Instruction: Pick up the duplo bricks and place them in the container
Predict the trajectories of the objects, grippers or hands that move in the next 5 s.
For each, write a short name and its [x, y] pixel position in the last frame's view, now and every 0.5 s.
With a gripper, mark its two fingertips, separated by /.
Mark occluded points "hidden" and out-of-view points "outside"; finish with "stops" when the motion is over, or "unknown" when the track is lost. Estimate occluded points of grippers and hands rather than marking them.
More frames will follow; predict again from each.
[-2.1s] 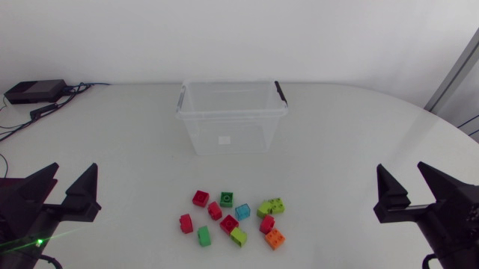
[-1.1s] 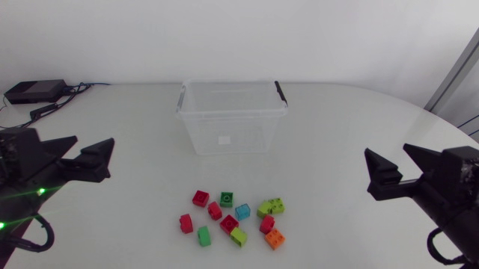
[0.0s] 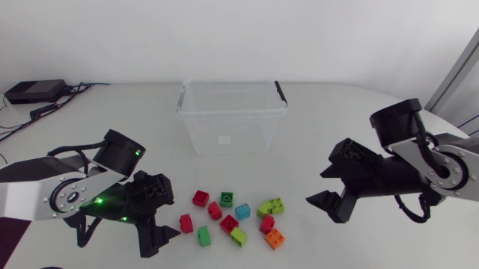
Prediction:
red duplo brick: [186, 223] [186, 223] [187, 223] [186, 194] [182, 146] [191, 96] [200, 105] [208, 128] [210, 133] stops
lime duplo brick: [276, 205] [276, 205] [276, 205] [276, 202] [276, 197] [271, 162] [261, 126] [249, 89] [251, 129] stops
robot's left gripper: [173, 207]/[179, 239] [180, 216]/[184, 244] [191, 224]/[192, 240] [188, 220]/[189, 234] [185, 145]/[190, 157] [193, 92]/[200, 99] [195, 82]/[213, 95] [168, 99]/[185, 126] [189, 157]/[191, 192] [201, 180]/[195, 213] [204, 189]/[197, 213]
robot's right gripper: [305, 205]/[320, 179] [290, 224]/[297, 192] [283, 227]/[286, 197] [276, 223]/[277, 202] [278, 208]/[279, 197] [274, 174]/[276, 163] [260, 123]/[265, 113] [248, 92]/[254, 84] [243, 97]/[258, 79] [262, 113]/[283, 86] [258, 196]/[274, 167]

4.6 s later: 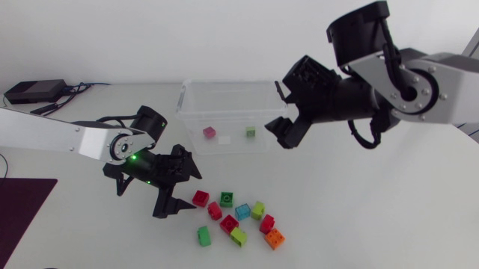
red duplo brick: [201, 199] [200, 192] [196, 173] [185, 111] [195, 84] [200, 122] [201, 143] stops
red duplo brick: [267, 224] [267, 224] [267, 224] [267, 224] hidden [271, 188] [267, 124] [259, 106] [250, 121] [241, 132] [234, 141]
robot's left gripper: [202, 181]/[195, 213] [204, 192]/[198, 211] [198, 177]/[196, 189] [181, 100]/[185, 112] [193, 78]/[199, 87] [185, 79]/[202, 102] [176, 148]/[183, 184] [192, 195]/[191, 236] [200, 216]/[199, 256] [200, 229]/[201, 261] [206, 233]/[207, 248]
robot's right gripper: [264, 131]/[284, 104] [259, 207]/[275, 178] [269, 229]/[284, 202] [263, 238]/[276, 210] [265, 233]/[271, 220] [273, 194]/[279, 183] [269, 125]/[277, 116] [254, 94]/[262, 87] [246, 89]/[261, 78] [255, 109]/[281, 88] [272, 181]/[296, 157]

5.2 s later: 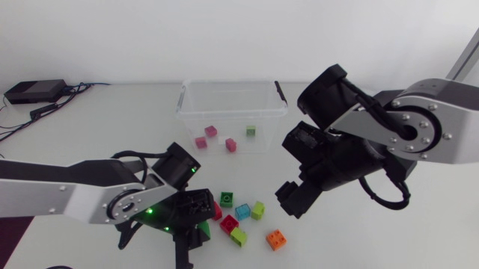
red duplo brick: [215, 211] [215, 211] [215, 211] [215, 211] [215, 211] [215, 211] [215, 211] [215, 211] [215, 211] [215, 202] [209, 157]
green duplo brick: [203, 230] [190, 149] [192, 94] [202, 85] [209, 108] [214, 139] [215, 146] stops
orange duplo brick: [276, 240] [276, 240] [276, 240] hidden hidden hidden hidden hidden [252, 138] stops
robot's left gripper: [205, 229]/[207, 243] [193, 148]/[198, 160] [195, 94]/[203, 104] [204, 86]/[212, 94] [195, 77]/[217, 92] [180, 116]/[199, 144] [199, 177]/[208, 212] [203, 186]/[212, 218] [208, 195]/[216, 224] [213, 203]/[216, 214] [199, 149]/[205, 161]
robot's right gripper: [279, 206]/[302, 182] [273, 233]/[294, 211] [269, 250]/[287, 227] [276, 250]/[284, 240] [285, 191]/[293, 183] [270, 114]/[279, 109] [248, 94]/[257, 90] [248, 92]/[274, 81] [261, 147]/[287, 127] [261, 213]/[278, 185] [256, 228]/[268, 202]

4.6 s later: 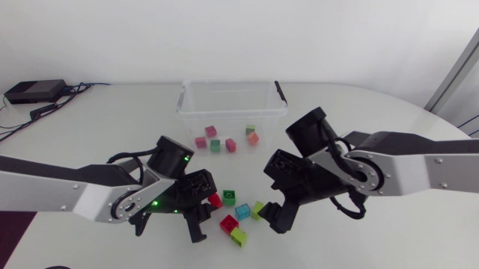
red duplo brick: [215, 200] [208, 146] [201, 93] [220, 110] [239, 128] [247, 134] [247, 134] [246, 134] [245, 134] hidden hidden
dark green duplo brick: [228, 198] [228, 199] [228, 200] [228, 200] [228, 200] [228, 200] [225, 193] [217, 176] [210, 160] [204, 141] [200, 120]
lime duplo brick: [257, 211] [257, 211] [257, 211] [264, 162] [270, 112] hidden hidden hidden hidden hidden hidden
robot's left gripper: [212, 201]/[216, 213] [199, 137]/[205, 148] [199, 93]/[207, 102] [196, 80]/[213, 93] [188, 99]/[208, 125] [208, 169]/[216, 201] [216, 186]/[221, 219] [225, 189]/[230, 218] [221, 180]/[224, 191] [183, 122]/[190, 133] [183, 87]/[191, 94]
robot's right gripper: [259, 219]/[274, 191] [256, 229]/[266, 204] [255, 221]/[260, 209] [265, 208]/[270, 198] [274, 123]/[282, 115] [251, 89]/[260, 83] [243, 93]/[263, 81] [252, 133]/[278, 115] [240, 199]/[263, 176] [234, 217]/[255, 195] [235, 226]/[253, 205]

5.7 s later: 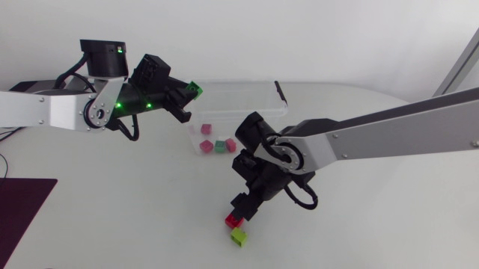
red duplo brick: [234, 220] [234, 220] [234, 220] [234, 220] [234, 220] [234, 220] [234, 220] [234, 220] [232, 219] [215, 174] [195, 110]
dark green duplo brick: [194, 90] [195, 87] [197, 84] [205, 99] [207, 137] [207, 137] [207, 137] hidden hidden [207, 137] [207, 137]
light blue duplo brick: hidden hidden hidden hidden [259, 108] [251, 104] [258, 133] stops
robot's left gripper: [191, 89]/[198, 96] [191, 89]/[198, 96] [192, 85]/[200, 92] [201, 89]/[216, 101] [195, 118]/[206, 147] [223, 170]/[220, 205] [232, 198]/[221, 233] [239, 204]/[226, 234] [237, 223]/[230, 236] [216, 181]/[213, 193] [192, 99]/[197, 110]
robot's right gripper: [240, 215]/[255, 199] [246, 208]/[262, 193] [246, 215]/[258, 203] [258, 191]/[266, 184] [257, 103]/[266, 99] [247, 98]/[256, 94] [245, 101]/[269, 91] [259, 131]/[285, 117] [259, 162]/[284, 144] [255, 208]/[277, 182] [241, 248]/[258, 218]

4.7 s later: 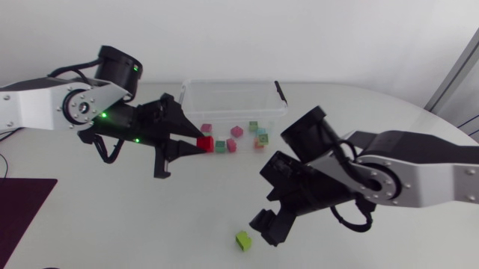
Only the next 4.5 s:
red duplo brick: [205, 144] [188, 87] [197, 80] [211, 101] [218, 128] [221, 127] stops
lime duplo brick: [243, 241] hidden hidden hidden hidden hidden [246, 113] [242, 144] stops
robot's left gripper: [206, 144]/[205, 156] [185, 80]/[191, 90] [191, 78]/[198, 85] [206, 85]/[218, 94] [185, 72]/[208, 88] [144, 71]/[174, 86] [112, 78]/[147, 93] [67, 74]/[112, 88] [43, 89]/[94, 103] [23, 111]/[78, 123]
robot's right gripper: [250, 230]/[270, 202] [236, 251]/[253, 222] [236, 254]/[249, 232] [246, 251]/[251, 243] [263, 193]/[269, 187] [260, 106]/[267, 102] [243, 99]/[249, 95] [239, 92]/[265, 78] [315, 88]/[354, 73] [377, 110]/[430, 97]

